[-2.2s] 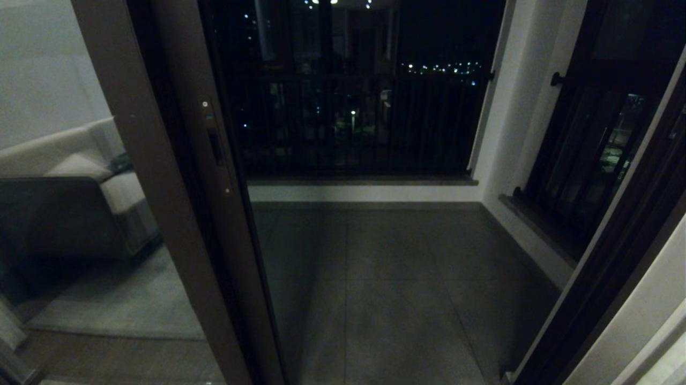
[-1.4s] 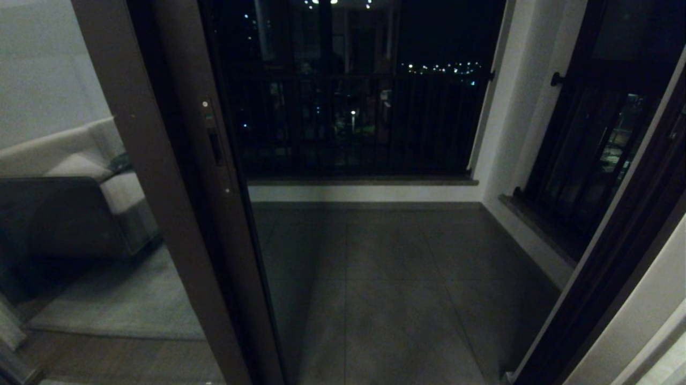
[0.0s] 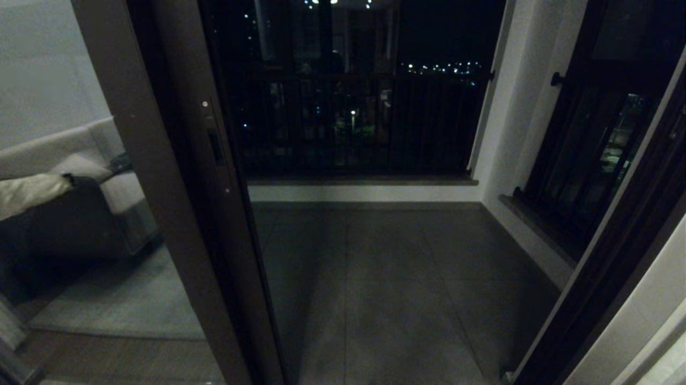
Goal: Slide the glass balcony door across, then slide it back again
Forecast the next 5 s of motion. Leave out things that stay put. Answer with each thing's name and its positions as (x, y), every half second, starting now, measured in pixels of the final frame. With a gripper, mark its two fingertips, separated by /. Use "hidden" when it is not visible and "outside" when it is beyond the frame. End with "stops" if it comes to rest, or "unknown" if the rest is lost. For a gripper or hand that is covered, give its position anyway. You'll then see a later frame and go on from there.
robot's left gripper: (73, 153)/(74, 153) (197, 109)/(198, 109) (223, 119)/(243, 116) (214, 119)/(255, 116) (217, 125)/(265, 123) (221, 128)/(271, 127) (219, 124)/(270, 124) (224, 119)/(274, 119) (233, 120)/(283, 121) (244, 121)/(296, 122) (253, 121)/(305, 123)

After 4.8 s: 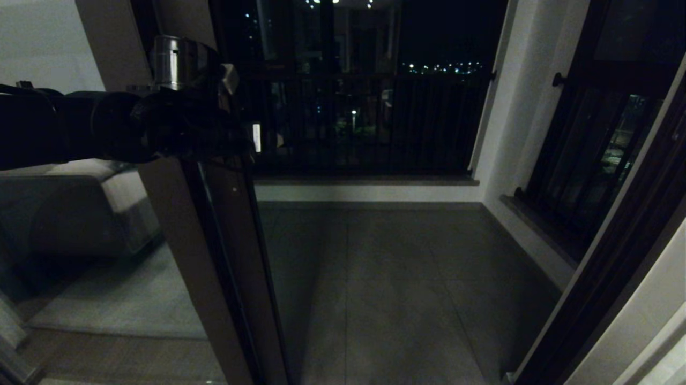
sliding glass door: (166, 192) (177, 192) (188, 192) (196, 192) (204, 192) (215, 192) (227, 192) (233, 192) (241, 192) (253, 192) (259, 192)
robot's left gripper: (248, 121)/(300, 123) (262, 121)/(314, 123) (271, 117)/(323, 120) (287, 116)/(340, 119) (300, 115)/(354, 119) (317, 114)/(371, 119) (330, 121)/(385, 127) (343, 124)/(398, 131) (356, 127)/(411, 135) (370, 132)/(426, 142) (381, 138)/(437, 148)

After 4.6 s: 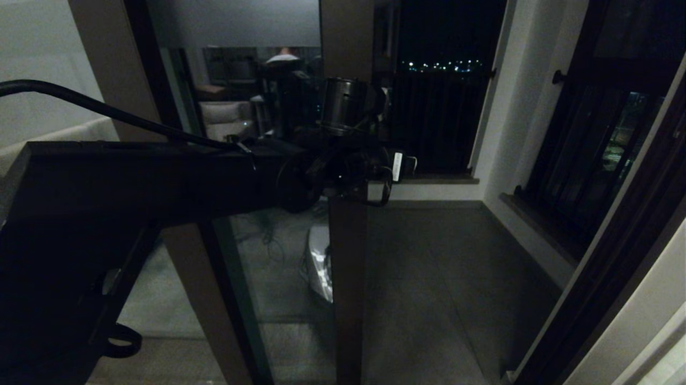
sliding glass door: (255, 192) (260, 192) (264, 192) (268, 192) stops
robot's left gripper: (372, 132)/(428, 141) (383, 139)/(439, 150) (390, 145)/(445, 158) (398, 146)/(454, 159) (390, 140)/(448, 151) (376, 120)/(442, 129) (289, 130)/(358, 138) (96, 174)/(120, 178) outside (38, 357)/(41, 358) outside

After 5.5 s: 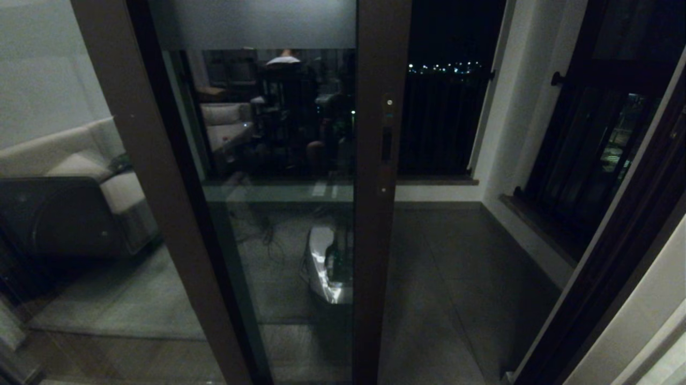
robot's right gripper: outside outside outside outside outside (612, 141)/(613, 141) (469, 133)/(471, 133) (433, 121)/(435, 120) (417, 136)/(419, 136) (422, 131)/(423, 131) (419, 129)/(421, 129)

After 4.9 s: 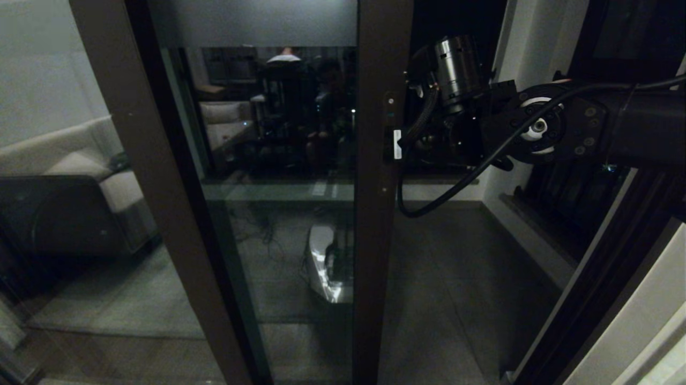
sliding glass door: (273, 192) (274, 192) (274, 192) (275, 192) (276, 192) (279, 192) (287, 192) (294, 192) stops
robot's right gripper: (420, 131)/(421, 131) (421, 129)/(422, 129) (429, 131)/(431, 131) (438, 130)/(439, 130) (444, 128)/(446, 128) (452, 129)/(454, 129) (465, 130)/(466, 130) (480, 131)/(482, 131) (496, 133)/(498, 133) (486, 129)/(488, 129) (477, 132)/(478, 132)

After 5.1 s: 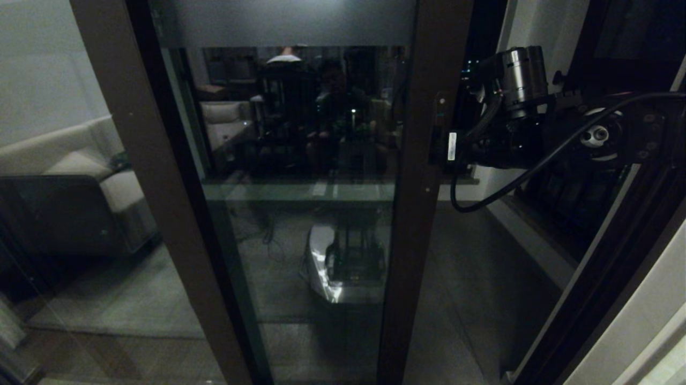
sliding glass door: (297, 192) (297, 192) (304, 192) (312, 192) (321, 192) (328, 192) (329, 192) stops
robot's right gripper: (475, 135)/(477, 135) (485, 140)/(486, 140) (496, 145)/(498, 145) (511, 143)/(513, 143) (529, 139)/(531, 139) (546, 141)/(548, 141) (564, 140)/(566, 140) (578, 141)/(580, 141) (579, 143)/(581, 144) (564, 134)/(566, 134) (558, 131)/(560, 132)

